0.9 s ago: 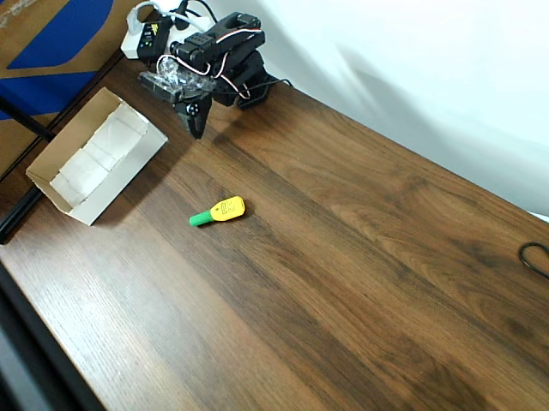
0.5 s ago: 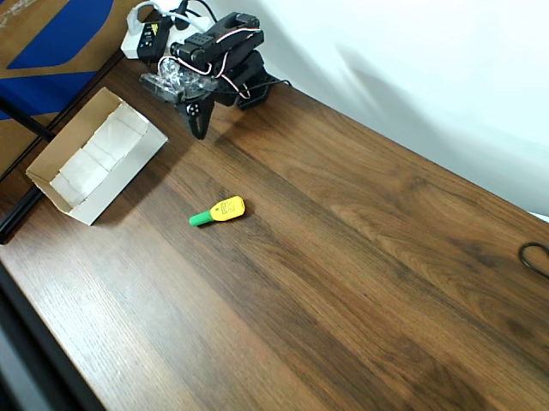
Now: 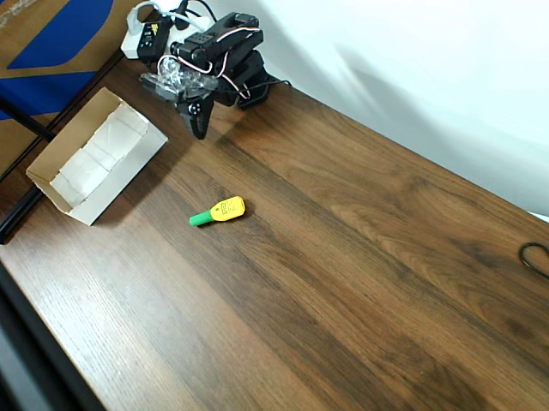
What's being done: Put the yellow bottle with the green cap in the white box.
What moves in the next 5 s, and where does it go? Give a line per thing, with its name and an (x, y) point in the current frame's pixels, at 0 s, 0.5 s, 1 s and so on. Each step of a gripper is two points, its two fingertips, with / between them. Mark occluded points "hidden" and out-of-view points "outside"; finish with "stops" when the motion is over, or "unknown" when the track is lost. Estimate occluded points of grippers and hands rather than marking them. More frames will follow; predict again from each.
gripper: (166, 149)/(166, 149) (155, 132)/(155, 132) (159, 148)/(159, 148) (131, 145)/(131, 145) (142, 176)/(142, 176) (192, 199)/(197, 195) (183, 205)/(192, 197) (165, 220)/(180, 213) (216, 224)/(220, 212) (204, 228)/(211, 215) (201, 240)/(209, 224)

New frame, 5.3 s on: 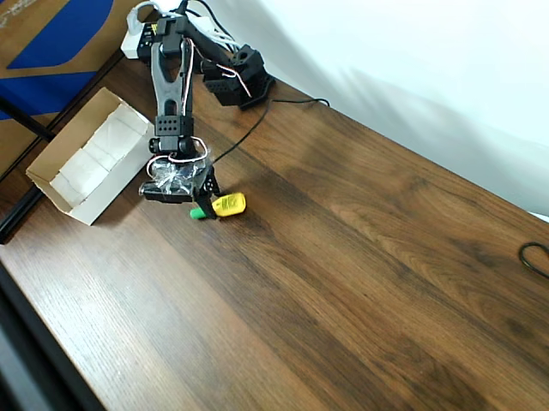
yellow bottle with green cap: (220, 206) (216, 193) (191, 181) (152, 163) (117, 150) (93, 137) (96, 135) (103, 144) stops
gripper: (202, 241)/(209, 225) (201, 240)/(204, 235) (151, 216)/(156, 213) (93, 177)/(101, 176) (48, 146)/(57, 147) (41, 138)/(49, 139) (41, 129)/(54, 132) (36, 133)/(36, 133) (65, 129)/(65, 129) (122, 119)/(122, 119) (150, 141)/(150, 141)

